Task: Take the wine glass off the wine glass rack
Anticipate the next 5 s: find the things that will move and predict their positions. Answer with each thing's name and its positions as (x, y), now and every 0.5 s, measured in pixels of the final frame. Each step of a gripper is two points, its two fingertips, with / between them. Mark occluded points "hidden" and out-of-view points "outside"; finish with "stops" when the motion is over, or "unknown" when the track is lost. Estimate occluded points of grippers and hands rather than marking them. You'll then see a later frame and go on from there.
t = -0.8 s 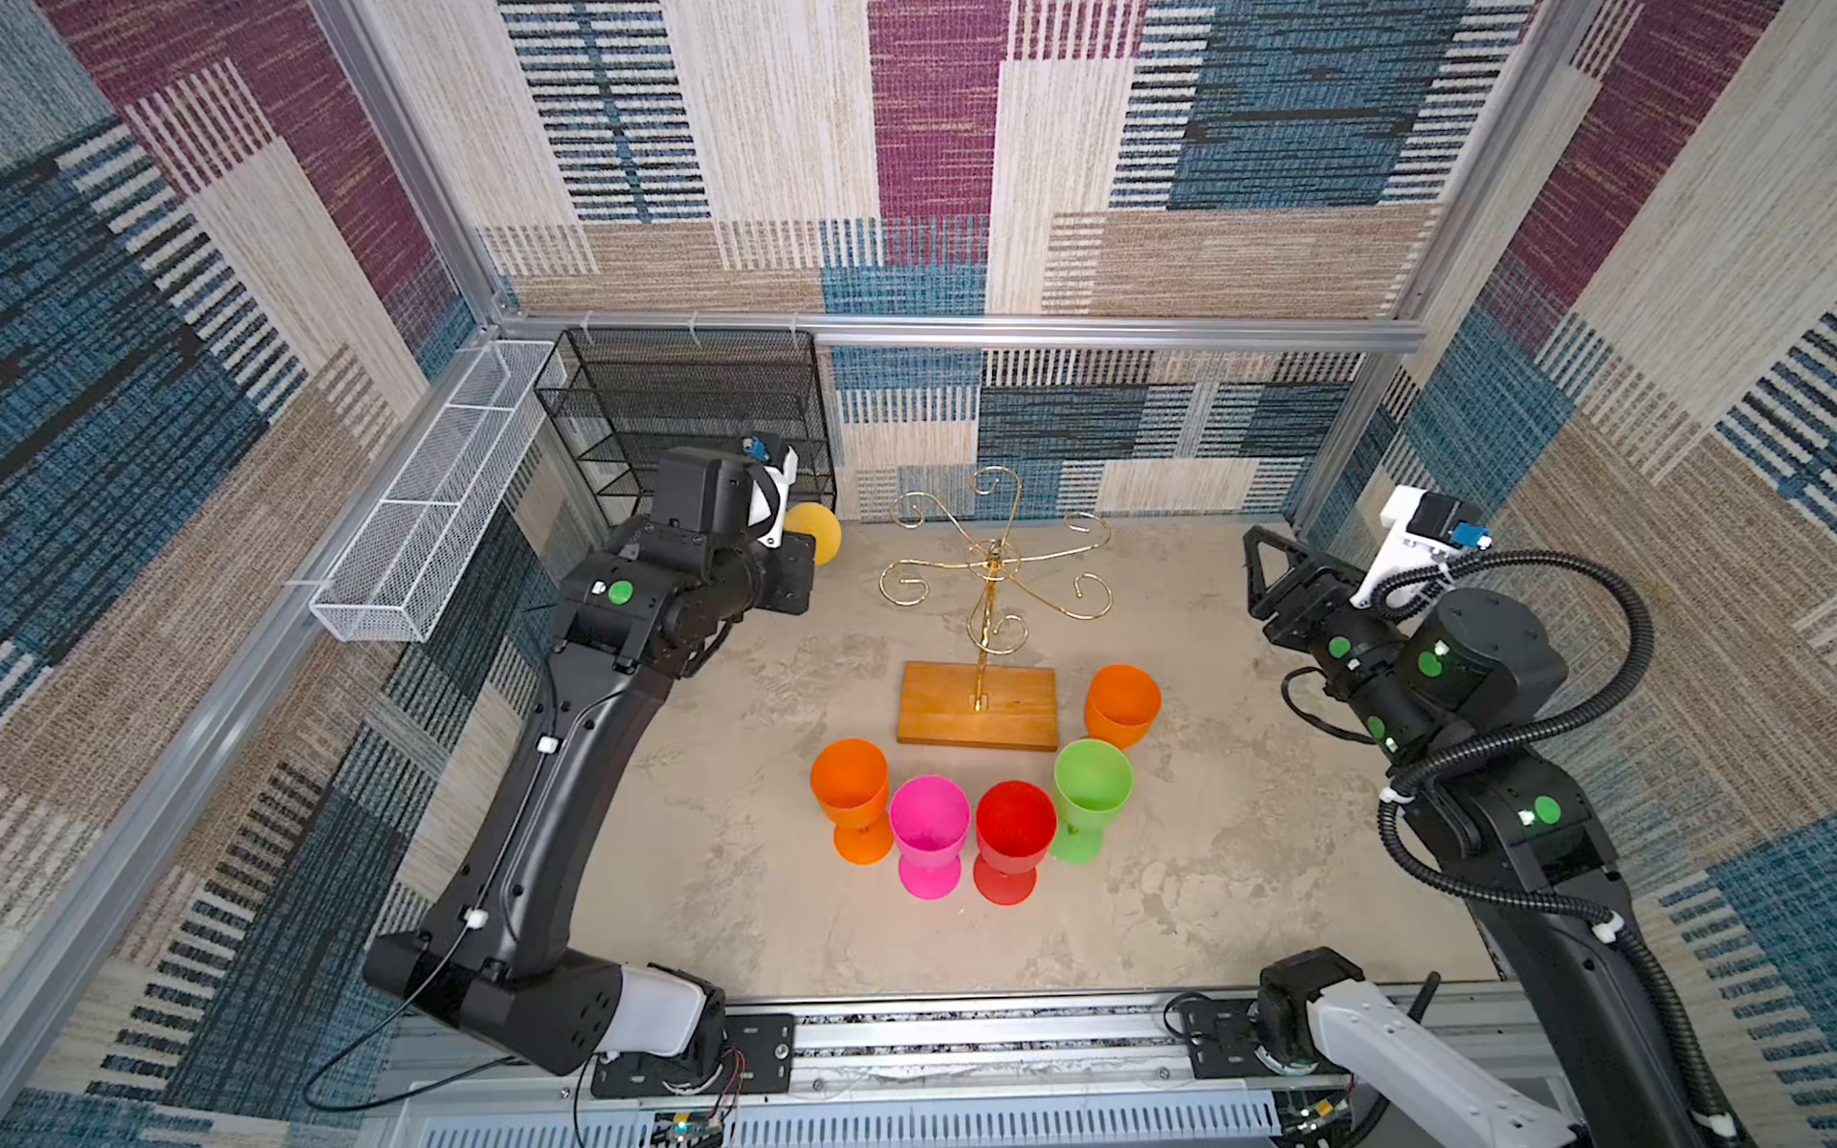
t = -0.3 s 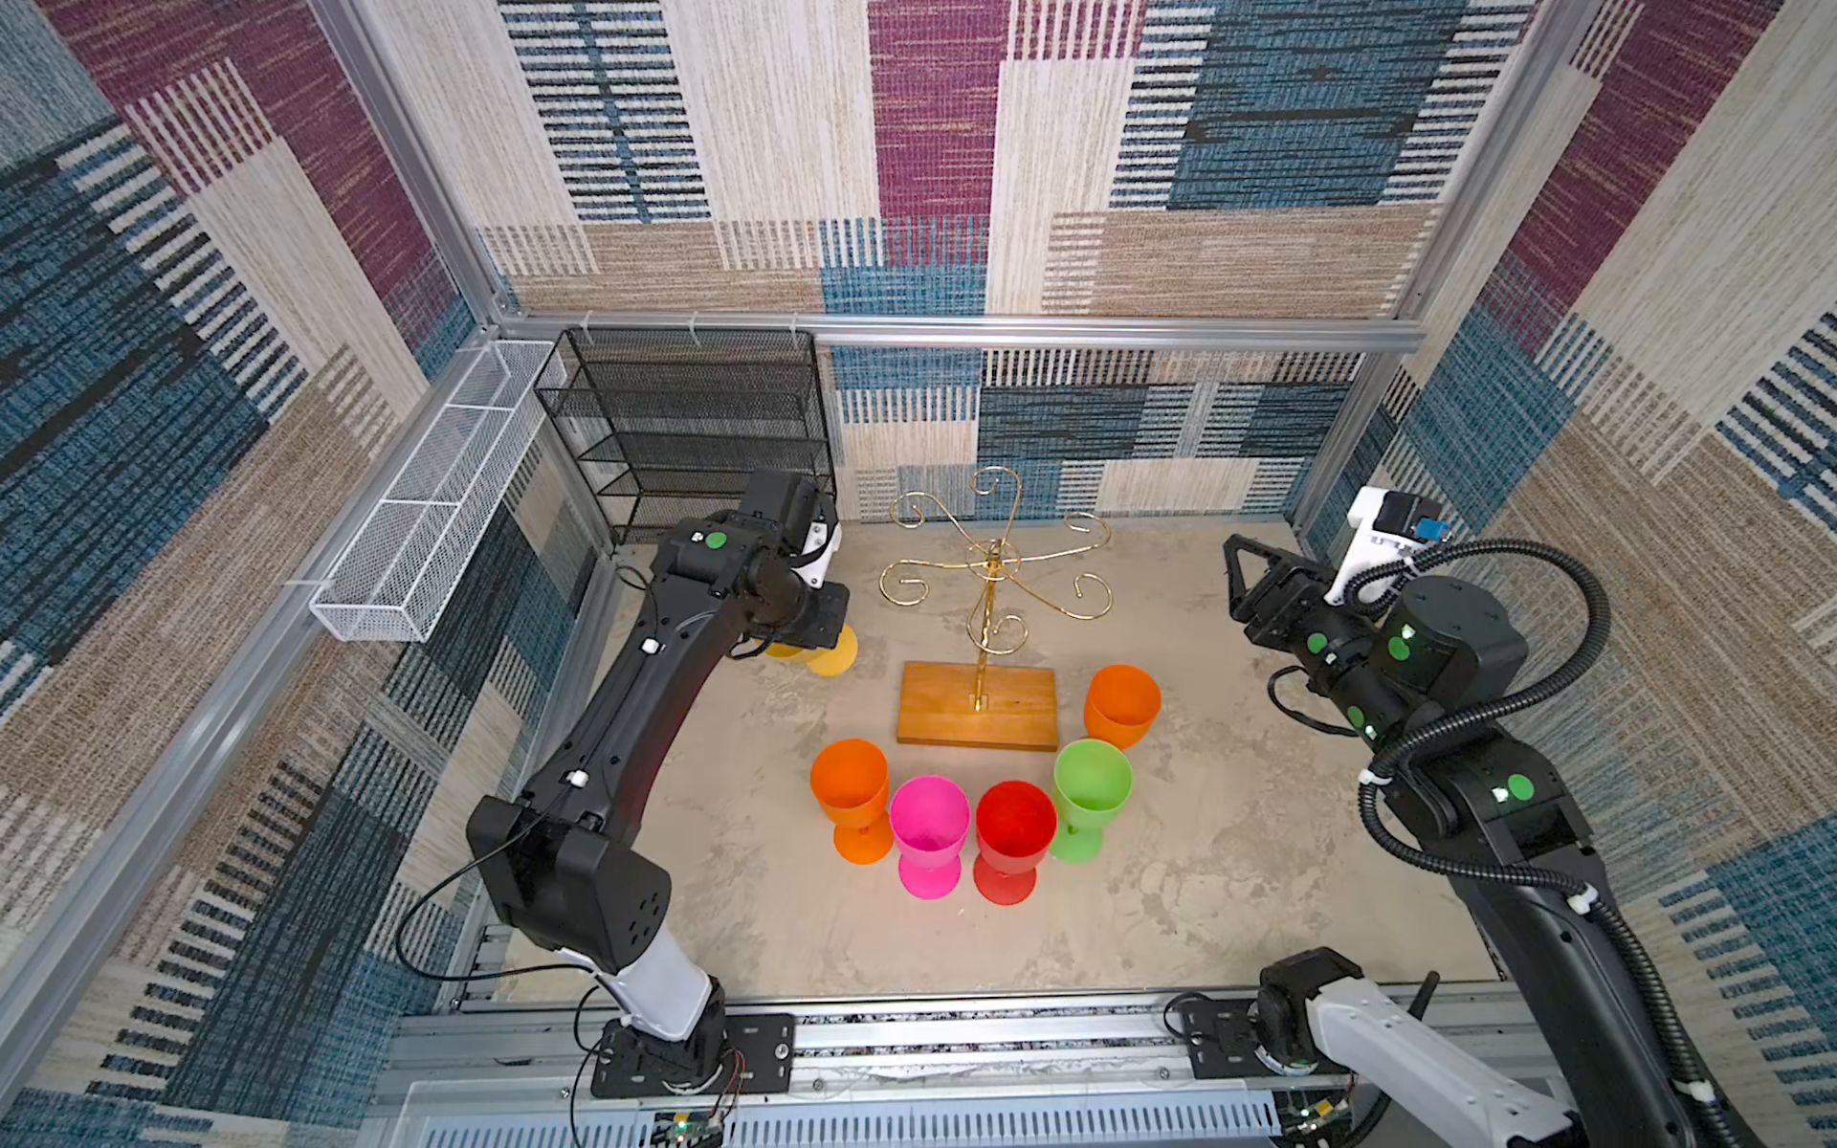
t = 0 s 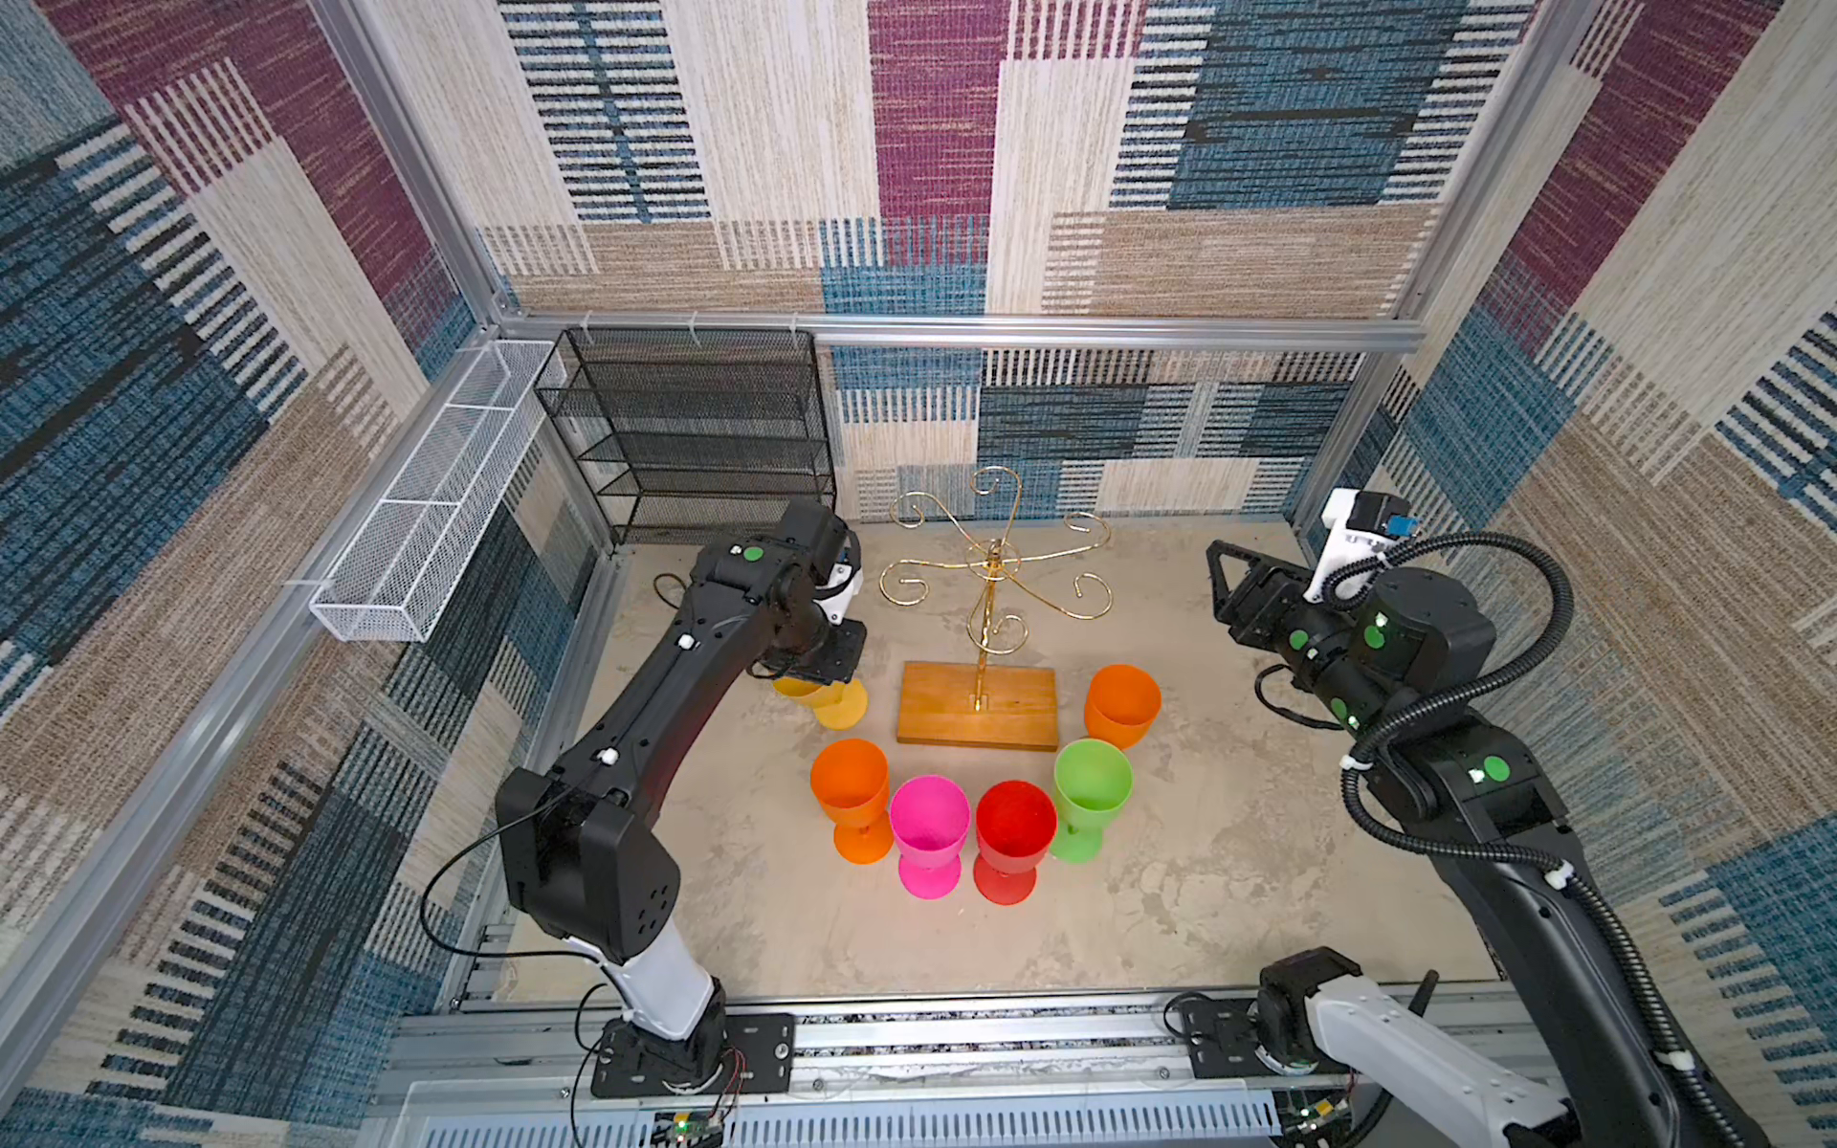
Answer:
robot's left gripper: (837, 672)/(839, 673) (851, 693)/(853, 694) (852, 699)/(855, 700) (839, 695)/(867, 703) (817, 668)/(861, 680) (680, 625)/(738, 631) (657, 668)/(724, 660) (672, 727)/(732, 716) (678, 698)/(749, 689) stops
robot's right gripper: (1213, 547)/(1253, 559) (1210, 549)/(1251, 561) (1212, 552)/(1252, 564) (1210, 554)/(1251, 566) (1207, 554)/(1248, 566) (1217, 557)/(1265, 570) (1230, 578)/(1283, 592) (1230, 600)/(1282, 615) (1216, 656)/(1265, 666) (1215, 657)/(1261, 664) (1200, 666)/(1275, 675)

